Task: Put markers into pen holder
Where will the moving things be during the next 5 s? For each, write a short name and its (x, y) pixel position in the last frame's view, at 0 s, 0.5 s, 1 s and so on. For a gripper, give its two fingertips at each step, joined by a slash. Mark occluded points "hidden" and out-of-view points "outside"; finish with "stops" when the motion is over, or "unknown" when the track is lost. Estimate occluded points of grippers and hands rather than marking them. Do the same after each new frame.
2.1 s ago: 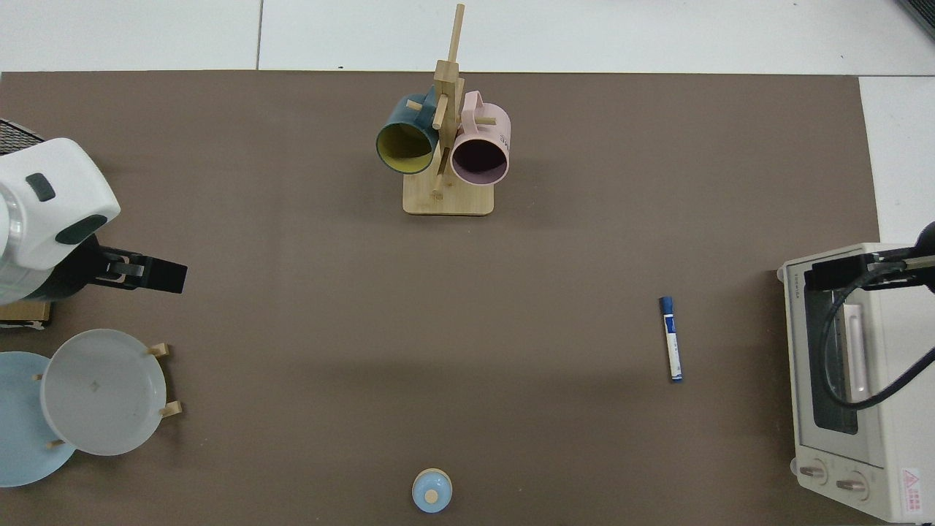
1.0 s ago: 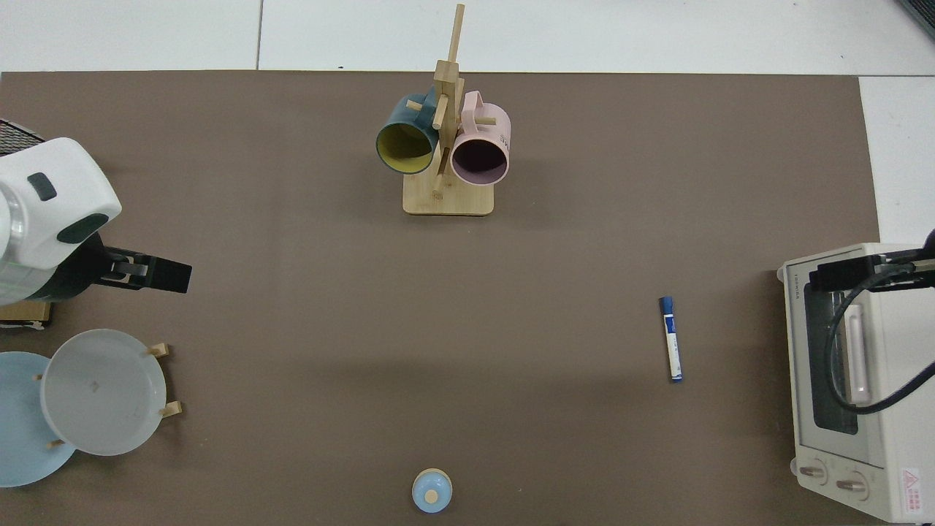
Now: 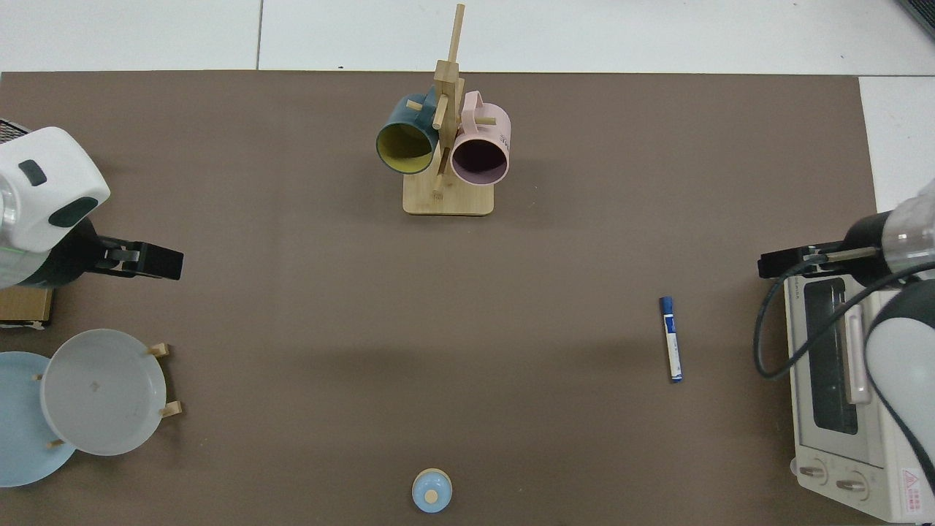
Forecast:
blue and white marker: (672, 339) (672, 339) (672, 339) (672, 339) (660, 329) (628, 305) (555, 264) (485, 234) (421, 265) (418, 283) (421, 299)
left gripper: (183, 259)/(180, 275) (184, 262)/(181, 277) (187, 266)/(183, 280) (191, 267)/(188, 282) (188, 275)/(181, 291) (180, 292)/(165, 314) (187, 236)/(213, 306) (266, 262)/(290, 335) (325, 234)/(330, 310) (337, 238)/(337, 311) (375, 264)/(371, 329)
right gripper: (760, 260)/(761, 275) (683, 275)/(687, 289) (656, 300)/(671, 308) (658, 316)/(679, 316) (655, 307)/(668, 310) (639, 286)/(647, 296) (576, 254)/(578, 267) (510, 235)/(507, 248) (446, 262)/(444, 275) (440, 276)/(440, 289) (443, 290)/(444, 303)

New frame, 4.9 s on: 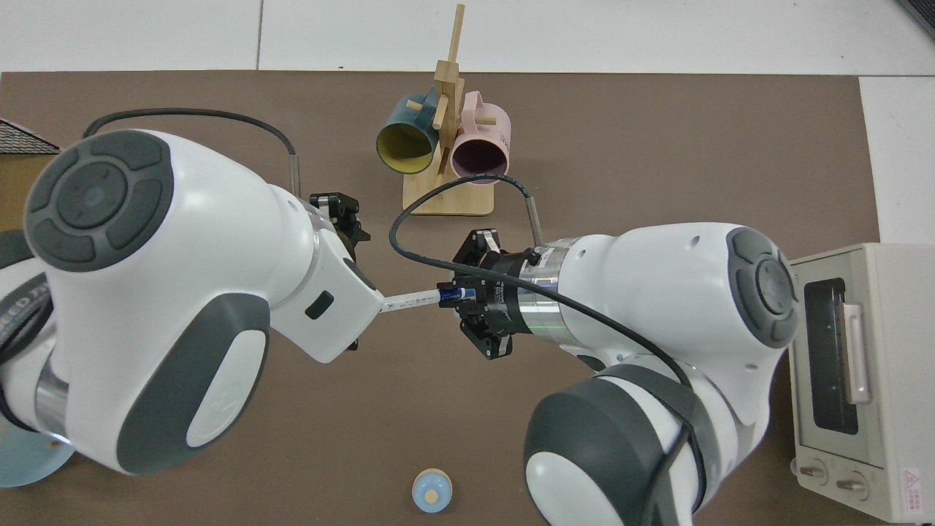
blue and white marker: (421, 298) (424, 301) (424, 302) (428, 301) (351, 287) (170, 269) (1, 270) hidden hidden hidden hidden
left gripper: (370, 259)/(365, 330) (394, 284)/(395, 324) (394, 300)/(396, 313) (394, 300)/(396, 313) (313, 287)/(315, 301) (206, 270)/(209, 285) outside outside outside outside outside
right gripper: (443, 289)/(444, 302) (443, 292)/(444, 305) (443, 292)/(444, 306) (448, 283)/(453, 321) (507, 255)/(513, 291) (627, 233)/(632, 252) (727, 254)/(730, 270) (757, 261)/(759, 277) (773, 262)/(773, 278) stops

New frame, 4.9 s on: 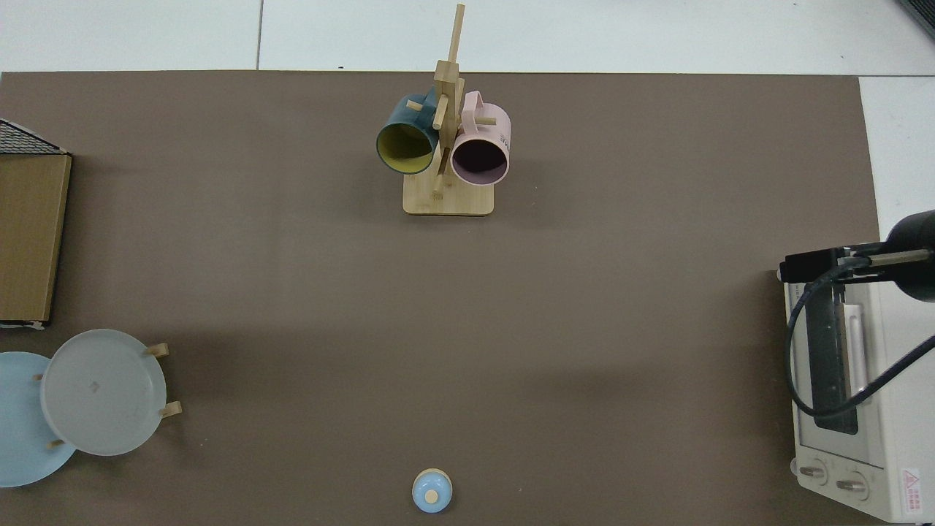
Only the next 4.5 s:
right gripper: (780, 263)/(780, 279) (781, 263)/(781, 279) (789, 264)/(791, 281) (806, 264)/(807, 281) (815, 264)/(816, 281) stops

